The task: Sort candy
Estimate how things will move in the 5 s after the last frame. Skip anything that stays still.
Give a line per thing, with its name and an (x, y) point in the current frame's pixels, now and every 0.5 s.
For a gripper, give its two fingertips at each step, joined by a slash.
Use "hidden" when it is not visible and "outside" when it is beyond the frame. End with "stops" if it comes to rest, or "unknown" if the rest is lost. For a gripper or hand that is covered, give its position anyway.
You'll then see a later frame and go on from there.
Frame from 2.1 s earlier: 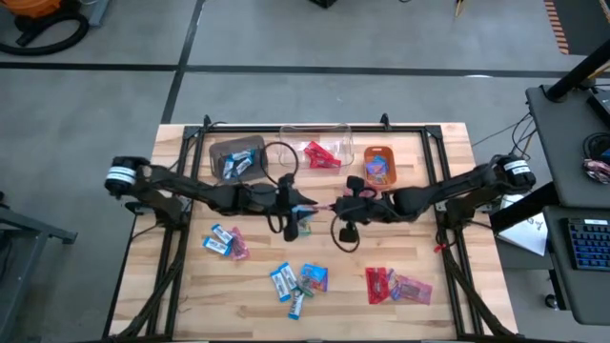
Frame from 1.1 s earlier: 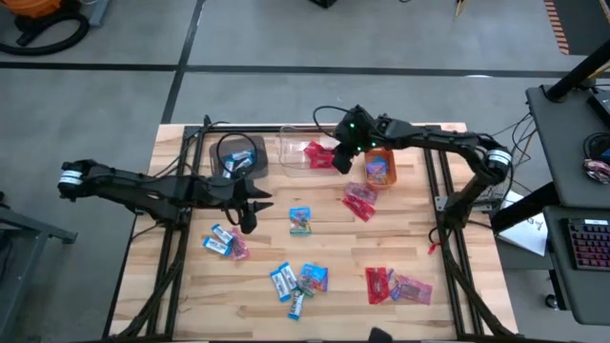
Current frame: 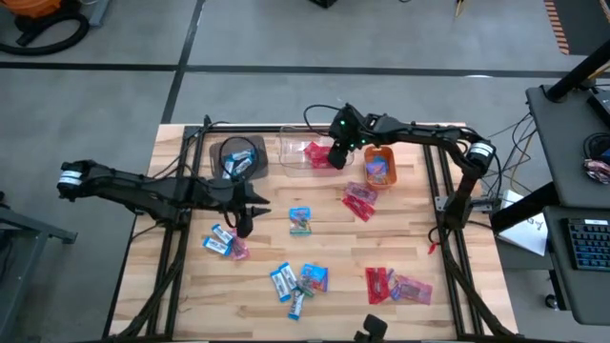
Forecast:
blue and white candy bar: (279, 285) (279, 285) (279, 285) (279, 285) (279, 284) (279, 283) (278, 282) (269, 241) (254, 171) (241, 156) (241, 153)
robot's left gripper: (269, 205)/(270, 211) (268, 235)/(267, 241) (265, 267)/(262, 274) (273, 281)/(269, 289) (282, 275)/(275, 288) (280, 278)/(276, 286) (275, 280)/(274, 283) (269, 252)/(268, 255) (250, 172)/(251, 174) (225, 147)/(227, 148) (225, 153)/(227, 154)
robot's right gripper: (330, 149)/(334, 143) (333, 161)/(337, 153) (348, 217)/(348, 207) (356, 250)/(356, 240) (356, 252)/(357, 241) (356, 250)/(356, 240) (356, 250)/(356, 240) (356, 250)/(356, 240) (354, 245)/(354, 234) (352, 240)/(353, 229) (352, 239)/(353, 228)

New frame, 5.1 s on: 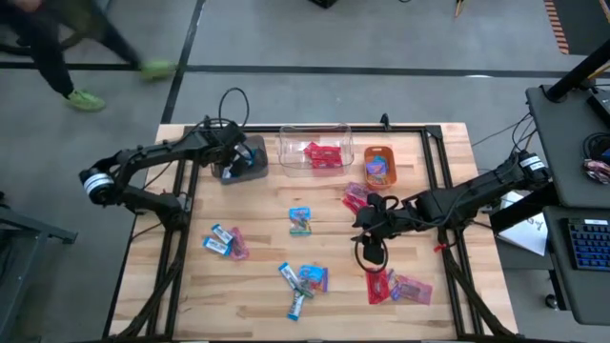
robot's left gripper: (225, 154)/(227, 155) (228, 157)/(232, 161) (234, 161)/(239, 166) (264, 177)/(267, 184) (275, 194)/(277, 202) (277, 193)/(279, 201) (280, 191)/(282, 200) (280, 191)/(282, 199) (280, 191)/(282, 199) (281, 191)/(283, 199) (278, 195)/(280, 203)
robot's right gripper: (352, 239)/(353, 228) (352, 238)/(353, 228) (351, 237)/(353, 226) (353, 231)/(357, 223) (379, 266)/(385, 259) (412, 279)/(413, 268) (414, 302)/(419, 286) (412, 302)/(417, 285) (417, 292)/(417, 291) (403, 270)/(403, 269) (362, 213)/(362, 212)

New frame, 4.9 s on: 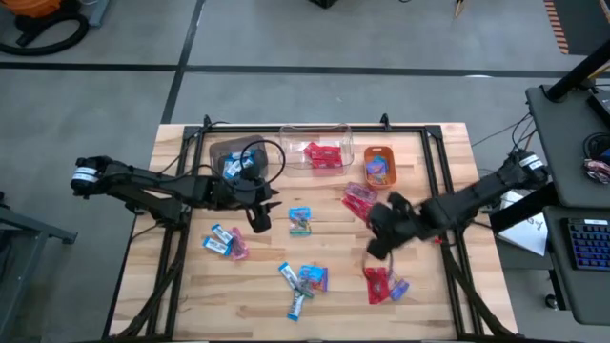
pink candy packet: hidden (343, 163) (329, 155) stops
light blue candy bag: (300, 221) (300, 221) (300, 221) (300, 221) (300, 221) (300, 221) (300, 221) (303, 220) (307, 218) (311, 217) (316, 214)
robot's left gripper: (279, 194)/(280, 202) (277, 201)/(279, 209) (274, 211)/(275, 219) (277, 212)/(279, 219) (280, 215)/(281, 224) (283, 212)/(284, 229) (295, 222)/(296, 238) (294, 220)/(296, 234) (295, 226)/(295, 227) (303, 222)/(303, 222) (315, 216)/(315, 216)
robot's right gripper: (368, 224)/(368, 224) (341, 165)/(341, 165) (328, 142)/(329, 141) (326, 146)/(331, 140) (324, 160)/(329, 152) (321, 189)/(324, 180) (322, 209)/(325, 199) (323, 218)/(325, 208) (325, 220)/(327, 211) (330, 214)/(334, 210) (331, 214)/(336, 209)

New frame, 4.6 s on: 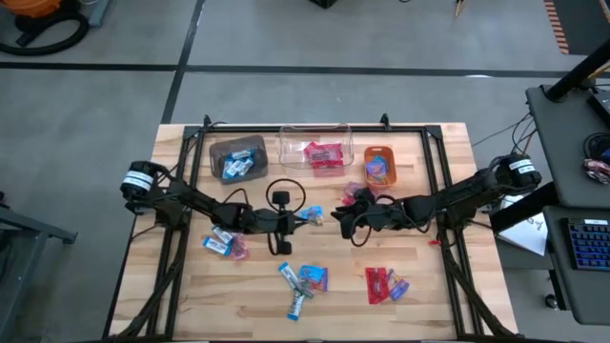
light blue candy bag: (312, 216) (317, 213) (323, 211) (324, 211) (325, 211) hidden hidden hidden hidden (376, 166) hidden
robot's left gripper: (307, 222)/(307, 222) (316, 215)/(316, 215) (318, 216)/(318, 216) (321, 215)/(321, 215) (321, 215)/(321, 216) (313, 210)/(314, 218) (307, 201)/(309, 209) (288, 207)/(289, 216) (284, 207)/(285, 216) (266, 210)/(269, 218) (237, 228)/(241, 235)
robot's right gripper: (332, 213)/(336, 210) (330, 214)/(336, 208) (328, 212)/(334, 207) (329, 212)/(332, 208) (330, 209)/(330, 209) (345, 191)/(345, 191) (381, 161)/(381, 161) (378, 164)/(378, 164) (379, 167)/(384, 164) (385, 167)/(392, 163) (375, 160)/(382, 156)

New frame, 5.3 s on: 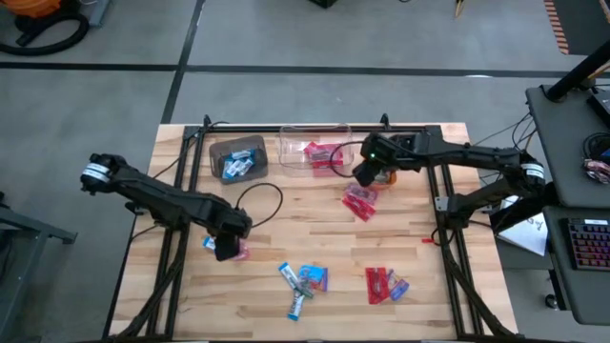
robot's left gripper: (226, 232)/(227, 240) (223, 230)/(223, 238) (222, 234)/(222, 235) (235, 230)/(235, 230) (247, 181)/(247, 181) (249, 153)/(249, 153) (253, 154)/(253, 154) (251, 152)/(254, 156) (255, 159)/(258, 163) (271, 187)/(272, 193) (271, 192)/(272, 197)
robot's right gripper: (365, 163)/(372, 158) (361, 174)/(367, 167) (362, 175)/(367, 169) (362, 175)/(367, 169) (359, 174)/(365, 168) (359, 175)/(365, 168) (359, 175)/(365, 168) (359, 175)/(365, 169) (355, 194)/(360, 188) (357, 215)/(363, 207) (362, 220)/(368, 212)

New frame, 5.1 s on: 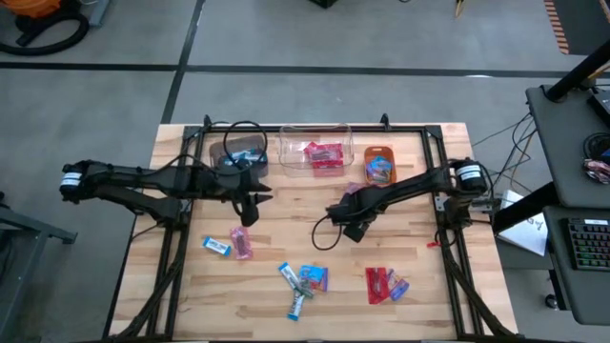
red candy packet: hidden hidden hidden hidden (357, 210) (357, 210) (357, 210) (356, 210) (353, 208) (340, 192) (326, 173)
robot's left gripper: (271, 191)/(272, 196) (271, 191)/(272, 196) (269, 191)/(271, 197) (267, 193)/(268, 198) (266, 193)/(267, 199) (267, 193)/(268, 198) (267, 193)/(269, 198) (270, 194)/(271, 200) (273, 194)/(274, 199) (273, 203)/(275, 208) (275, 215)/(276, 220)
robot's right gripper: (362, 219)/(368, 211) (358, 218)/(360, 215) (358, 215)/(358, 215) (352, 210)/(352, 210) (348, 213)/(349, 211) (349, 215)/(357, 204) (350, 215)/(357, 205) (351, 212)/(352, 210) (347, 209)/(348, 209) (333, 195)/(333, 195) (317, 149)/(317, 149)

